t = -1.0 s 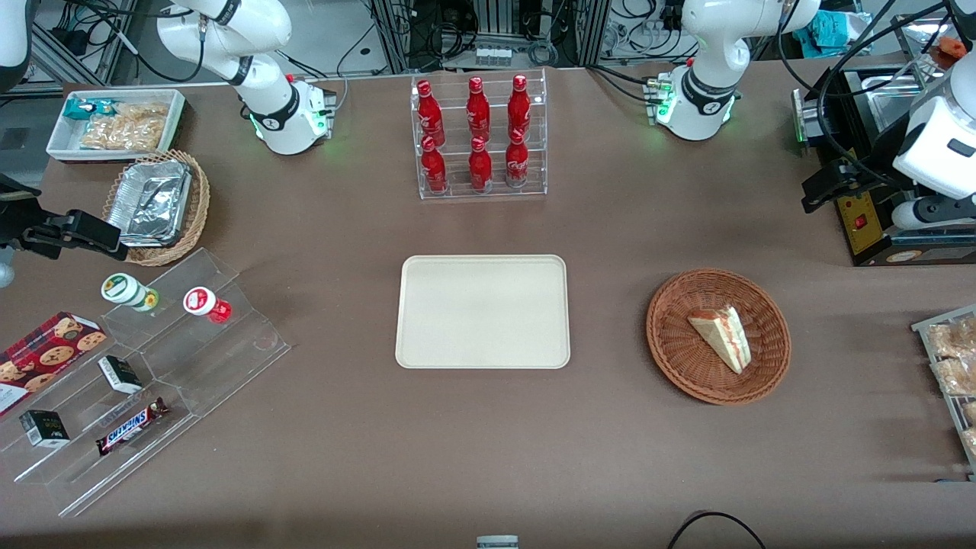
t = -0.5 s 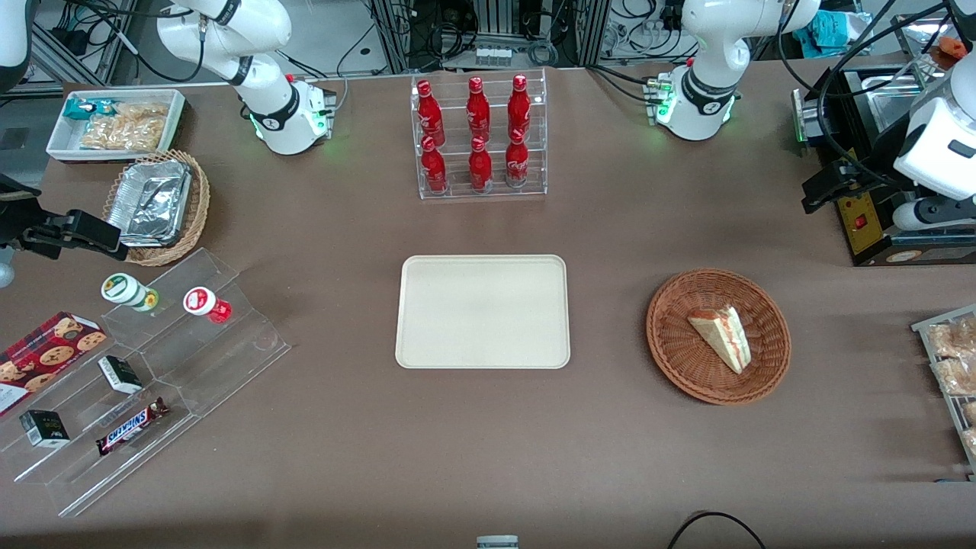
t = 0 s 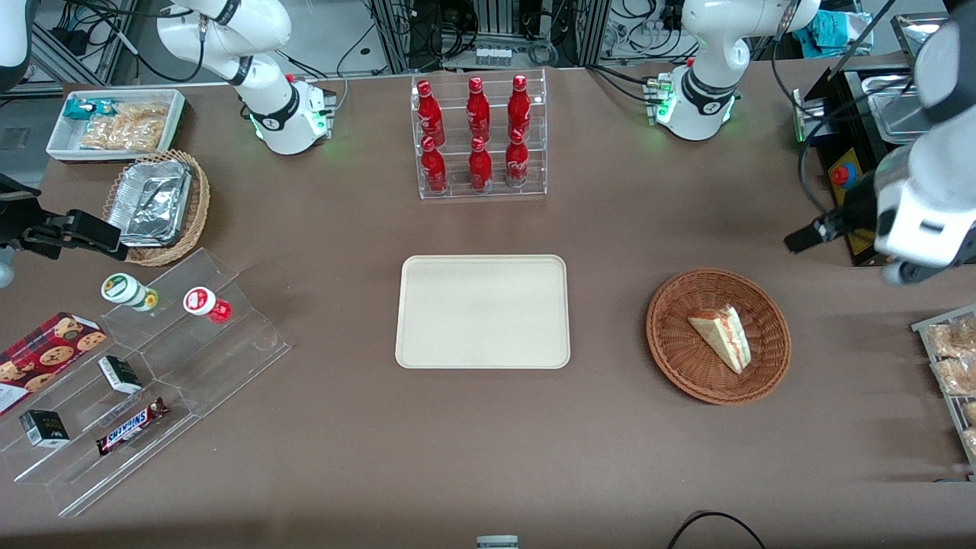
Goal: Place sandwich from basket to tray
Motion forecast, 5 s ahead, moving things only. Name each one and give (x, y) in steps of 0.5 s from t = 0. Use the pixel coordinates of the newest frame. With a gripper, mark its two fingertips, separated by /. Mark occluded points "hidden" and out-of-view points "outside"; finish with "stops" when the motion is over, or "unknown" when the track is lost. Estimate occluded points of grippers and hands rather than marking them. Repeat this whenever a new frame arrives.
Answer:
triangular sandwich: (723, 335) (723, 335) (723, 335) (723, 335) (708, 340) (610, 329) (519, 322) (487, 321) stops
gripper: (790, 245)/(840, 220) (742, 316)/(779, 287) (716, 340)/(747, 312) (708, 338)/(733, 314) (703, 336)/(714, 326) (602, 303)/(614, 299) (505, 300)/(516, 298) (480, 305)/(492, 305) (478, 303)/(517, 301) (595, 287)/(648, 280) (730, 244)/(788, 237)

